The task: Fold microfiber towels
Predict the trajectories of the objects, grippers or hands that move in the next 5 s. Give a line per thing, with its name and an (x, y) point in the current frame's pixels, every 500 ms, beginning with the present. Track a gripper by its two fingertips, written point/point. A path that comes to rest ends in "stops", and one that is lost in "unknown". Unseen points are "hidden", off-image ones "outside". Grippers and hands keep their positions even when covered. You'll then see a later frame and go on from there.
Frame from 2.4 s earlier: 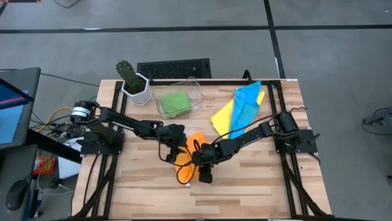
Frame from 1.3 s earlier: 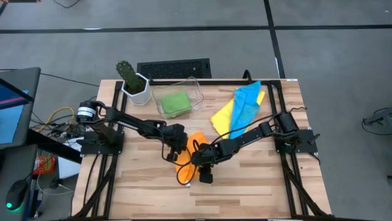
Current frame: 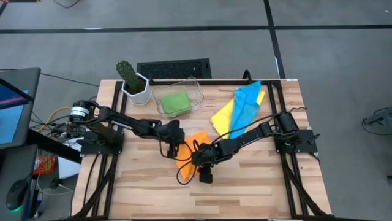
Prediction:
robot's left gripper: (185, 142)/(185, 143) (185, 138)/(185, 143) (182, 134)/(183, 138) (187, 147)/(187, 149) (186, 143)/(186, 144) (187, 142)/(187, 143) (187, 142)/(187, 143) (187, 142)/(187, 143) (187, 142)/(187, 143) (188, 139)/(188, 140) (188, 147)/(188, 148)
robot's right gripper: (199, 171)/(199, 165) (198, 170)/(198, 163) (189, 172)/(189, 166) (193, 173)/(194, 167) (189, 169)/(189, 164) (184, 159)/(185, 155) (198, 166)/(198, 161) (186, 164)/(187, 160) (197, 164)/(198, 159) (196, 163)/(197, 158) (187, 172)/(188, 167)

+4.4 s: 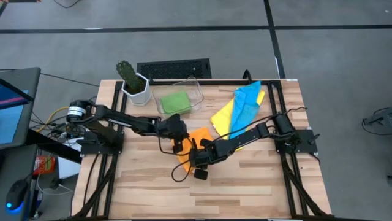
robot's left gripper: (189, 135)/(189, 136) (188, 147)/(188, 148) (188, 145)/(188, 146) (185, 137)/(185, 139) (186, 138)/(186, 139) (187, 139)/(187, 140) (187, 140)/(187, 141) (187, 139)/(187, 140) (187, 139)/(188, 140) (187, 136)/(187, 137) (181, 144)/(181, 145)
robot's right gripper: (197, 163)/(198, 159) (185, 169)/(186, 164) (191, 175)/(192, 170) (189, 172)/(190, 167) (194, 166)/(195, 161) (185, 166)/(185, 162) (188, 175)/(189, 173) (189, 167)/(189, 166) (195, 168)/(195, 167) (191, 167)/(191, 167) (192, 170)/(193, 169)

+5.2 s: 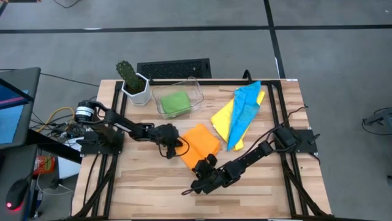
orange microfiber towel: (197, 148) (195, 149) (193, 150) (192, 150) (192, 151) (192, 152) (192, 153) stops
robot's left gripper: (179, 146)/(180, 147) (179, 158)/(179, 158) (179, 167)/(179, 168) (179, 162)/(180, 163) (176, 158)/(177, 159) (177, 160)/(178, 161) (176, 163)/(176, 164) (183, 166)/(184, 167) (181, 168)/(182, 169) (181, 169)/(182, 169) (178, 145)/(179, 146)
robot's right gripper: (192, 170)/(192, 170) (196, 177)/(196, 176) (197, 173)/(197, 172) (201, 167)/(201, 166) (195, 168)/(195, 167) (196, 169)/(197, 169) (195, 172)/(195, 172) (190, 171)/(190, 170) (190, 170)/(191, 170) (196, 170)/(197, 169) (203, 146)/(205, 144)

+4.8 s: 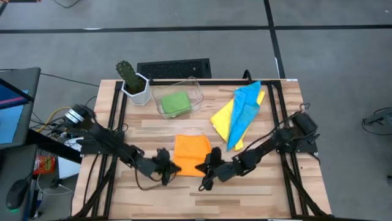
robot's left gripper: (182, 168)/(182, 169) (183, 140)/(183, 140) (183, 142)/(183, 142) (183, 144)/(183, 144) (183, 144)/(183, 144) (181, 137)/(181, 137) (179, 130)/(180, 131) (179, 134)/(182, 139) (178, 132)/(181, 135) (181, 134)/(181, 134) (182, 134)/(182, 134)
robot's right gripper: (195, 166)/(195, 165) (202, 141)/(203, 139) (204, 147)/(205, 145) (205, 141)/(207, 139) (211, 142)/(212, 141) (216, 138)/(218, 136) (213, 141)/(219, 138) (209, 145)/(215, 141) (211, 145)/(216, 142) (214, 144)/(214, 144) (210, 142)/(210, 142)

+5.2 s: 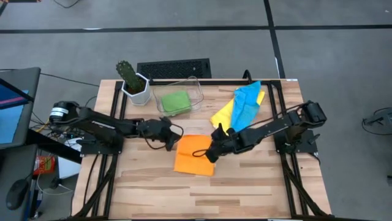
orange microfiber towel: (195, 154) (196, 162) (195, 166) (197, 168) (196, 169) (196, 170) stops
robot's left gripper: (181, 137)/(181, 137) (176, 152)/(176, 152) (175, 157)/(175, 157) (176, 165)/(176, 165) (176, 166)/(176, 166) (177, 171)/(177, 171) (176, 172)/(176, 172) (176, 174)/(176, 178) (178, 165)/(179, 170) (181, 173)/(182, 176) (182, 173)/(182, 175)
robot's right gripper: (212, 144)/(212, 144) (212, 158)/(212, 158) (212, 166)/(212, 165) (213, 168)/(214, 167) (214, 175)/(215, 170) (216, 181)/(217, 174) (204, 174)/(206, 170) (209, 180)/(210, 176) (211, 183)/(212, 178) (208, 182)/(210, 178) (206, 178)/(207, 174)

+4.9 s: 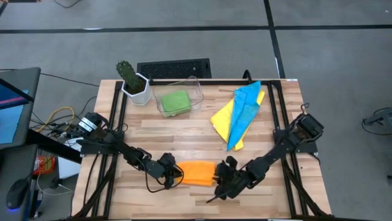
orange microfiber towel: (196, 173) (196, 173) (196, 174) (196, 174) (197, 175) (197, 177) (197, 178) (198, 179) (198, 180) (202, 180) (204, 181)
robot's left gripper: (181, 174)/(182, 175) (181, 174)/(182, 176) (183, 171)/(183, 172) (183, 179)/(183, 179) (182, 182)/(182, 182) (184, 183)/(184, 183) (180, 178)/(181, 180) (174, 174)/(181, 178) (178, 174)/(186, 176) (186, 176)/(191, 179) (189, 175)/(189, 176)
robot's right gripper: (213, 179)/(214, 174) (204, 182)/(205, 178) (205, 184)/(206, 180) (205, 184)/(206, 180) (207, 186)/(209, 182) (199, 177)/(200, 173) (200, 178)/(202, 174) (198, 175)/(199, 172) (201, 172)/(203, 168) (209, 173)/(211, 169) (215, 175)/(216, 171)

